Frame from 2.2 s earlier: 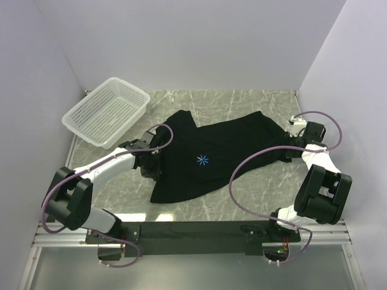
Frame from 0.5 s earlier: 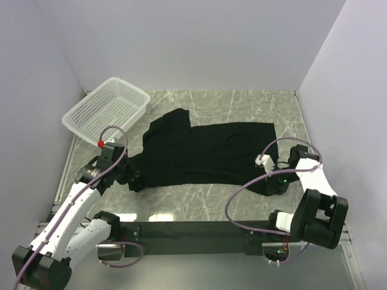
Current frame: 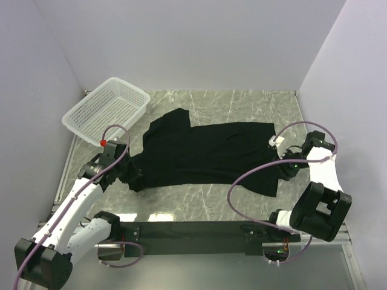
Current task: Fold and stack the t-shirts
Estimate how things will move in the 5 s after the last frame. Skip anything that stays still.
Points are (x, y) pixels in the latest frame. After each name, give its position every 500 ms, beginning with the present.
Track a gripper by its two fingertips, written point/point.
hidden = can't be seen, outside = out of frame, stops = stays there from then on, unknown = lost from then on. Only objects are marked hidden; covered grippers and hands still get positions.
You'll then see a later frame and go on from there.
black t-shirt: (204, 153) (204, 153) (204, 153) (204, 153) (204, 150) (204, 130) (203, 109) (205, 92) (208, 101) (214, 146) (217, 159)
robot's left gripper: (141, 174)/(141, 174) (141, 171)/(141, 171) (142, 170)/(142, 170) (141, 170)/(141, 170) (139, 169)/(139, 169) (128, 151)/(128, 151) (96, 82)/(96, 82) (51, 31)/(51, 31) (6, 0)/(6, 0) (133, 56)/(133, 56) (165, 93)/(165, 93)
robot's right gripper: (275, 177)/(279, 171) (272, 180)/(276, 177) (273, 178)/(278, 175) (271, 183)/(275, 181) (271, 172)/(271, 172) (277, 142)/(277, 142) (306, 93)/(306, 93) (379, 42)/(379, 42) outside (346, 90)/(346, 90) (308, 127)/(308, 127)

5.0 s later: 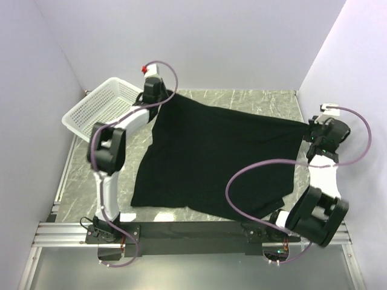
black t-shirt: (218, 159) (218, 148) (218, 145) (219, 141) (219, 141) (218, 145) (217, 144) (217, 144) (217, 144) (217, 144) (218, 141)
robot's left gripper: (166, 91)/(166, 91) (170, 80)/(170, 80) (169, 80)/(169, 80) (172, 74)/(172, 74) (172, 80)/(172, 80) (172, 84)/(172, 84) (169, 83)/(169, 83) (168, 85)/(168, 85) (168, 85)/(168, 85) (168, 88)/(168, 88) (167, 81)/(167, 81)
robot's right gripper: (308, 127)/(308, 127) (310, 117)/(310, 117) (309, 112)/(309, 112) (315, 111)/(315, 111) (308, 117)/(308, 117) (301, 122)/(301, 122) (301, 124)/(301, 124) (304, 124)/(304, 124) (305, 125)/(305, 125) (304, 125)/(304, 125) (306, 113)/(306, 113)

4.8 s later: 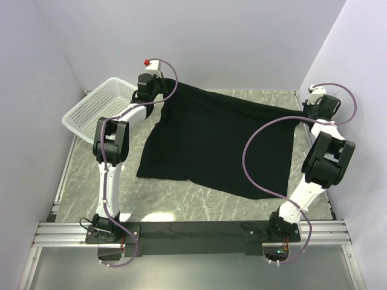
black t-shirt: (218, 141) (218, 141) (218, 140) (218, 140) (218, 143) (216, 145) (215, 147) stops
robot's left gripper: (166, 81)/(166, 81) (167, 83)/(167, 83) (168, 83)/(168, 83) (169, 84)/(169, 84) (168, 97)/(168, 97) (165, 96)/(165, 96) (162, 102)/(162, 102) (161, 102)/(161, 102) (160, 97)/(160, 97) (159, 100)/(159, 100) (159, 103)/(159, 103)
robot's right gripper: (305, 115)/(305, 115) (302, 110)/(302, 110) (303, 109)/(303, 109) (301, 107)/(301, 107) (301, 112)/(301, 112) (299, 122)/(299, 122) (298, 125)/(298, 125) (296, 130)/(296, 130) (296, 130)/(296, 130) (296, 131)/(296, 131) (295, 134)/(295, 134)

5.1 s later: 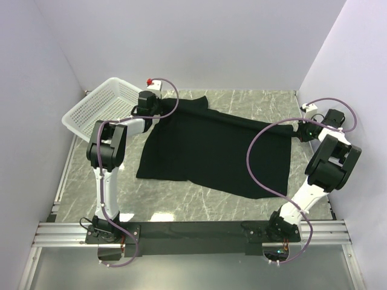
robot's left gripper: (159, 103)/(159, 103) (158, 102)/(158, 102) (154, 107)/(163, 109) (156, 84)/(171, 87) (168, 90)/(180, 88) (166, 97)/(175, 94) (165, 101)/(173, 99) (170, 99)/(170, 99) (167, 91)/(171, 91) (166, 92)/(172, 92) (168, 105)/(170, 104)
robot's right gripper: (295, 135)/(295, 135) (296, 135)/(296, 135) (294, 137)/(301, 135) (292, 133)/(299, 129) (285, 136)/(292, 134) (279, 136)/(286, 134) stops

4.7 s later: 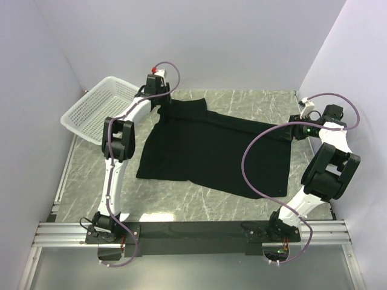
robot's left gripper: (166, 101)/(172, 101) (169, 105)/(169, 105) (169, 101)/(169, 101) (169, 112)/(172, 113) (158, 109)/(170, 112) (163, 94)/(174, 93) (165, 105)/(174, 104) (163, 99)/(173, 98) (165, 100)/(171, 100) (166, 104)/(172, 103) (168, 103)/(170, 103)

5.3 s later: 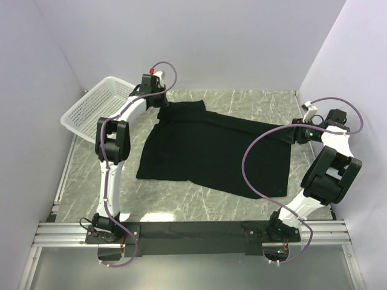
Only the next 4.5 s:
robot's left gripper: (169, 105)/(169, 105) (172, 115)/(172, 115) (164, 136)/(171, 140) (160, 88)/(172, 89) (164, 106)/(176, 104) (165, 104)/(172, 103) (167, 106)/(167, 106) (171, 92)/(171, 92) (168, 108)/(168, 108) (166, 131)/(170, 132)
robot's right gripper: (280, 138)/(287, 137) (282, 136)/(289, 135) (282, 137)/(289, 136) (276, 138)/(282, 137) stops

